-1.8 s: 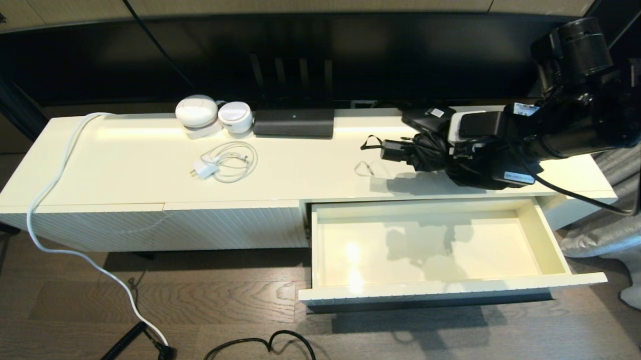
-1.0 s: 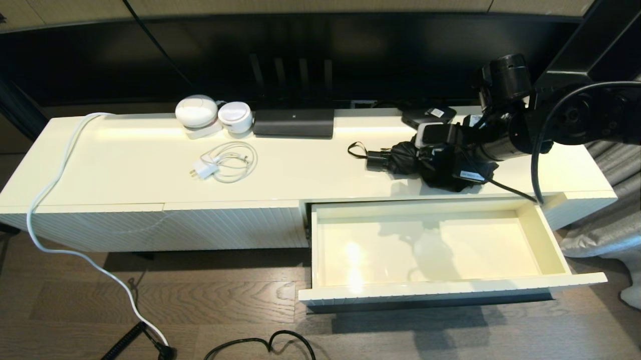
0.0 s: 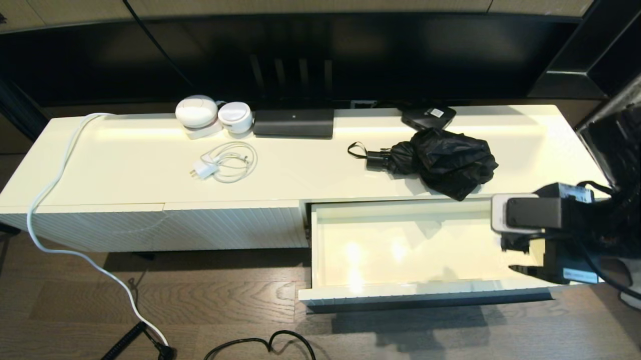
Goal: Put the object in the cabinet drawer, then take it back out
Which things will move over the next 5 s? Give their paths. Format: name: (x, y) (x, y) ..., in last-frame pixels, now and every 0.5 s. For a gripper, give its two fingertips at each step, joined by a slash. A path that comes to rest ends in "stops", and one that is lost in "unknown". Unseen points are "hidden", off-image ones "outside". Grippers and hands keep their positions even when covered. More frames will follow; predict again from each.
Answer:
cream cabinet drawer with black handle: (437, 253) (437, 253) (437, 253) (437, 253) (437, 253) (437, 253) (437, 253) (435, 244) (432, 232) (430, 222) (427, 212)
robot's right gripper: (512, 270)/(514, 210) (531, 338)/(527, 310) (506, 350)/(506, 349) (482, 345)/(482, 344) (470, 329)/(470, 328) (464, 314)/(465, 313) (457, 304)/(457, 303) (451, 290)/(451, 289) (441, 274)/(442, 273) (433, 262)/(434, 261) (427, 249)/(428, 249)

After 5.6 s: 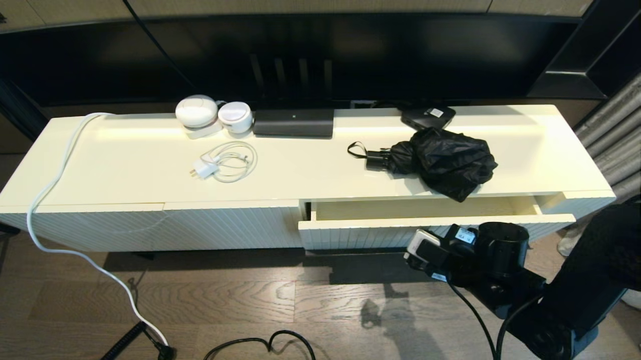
cream cabinet drawer with black handle: (424, 201) (422, 195) (419, 189) (418, 184) stops
robot's right gripper: (424, 234)/(425, 233) (420, 224)/(420, 223) (417, 217)/(417, 217) (417, 216)/(417, 216) (430, 221)/(430, 220) (516, 243)/(517, 242) outside outside outside outside outside

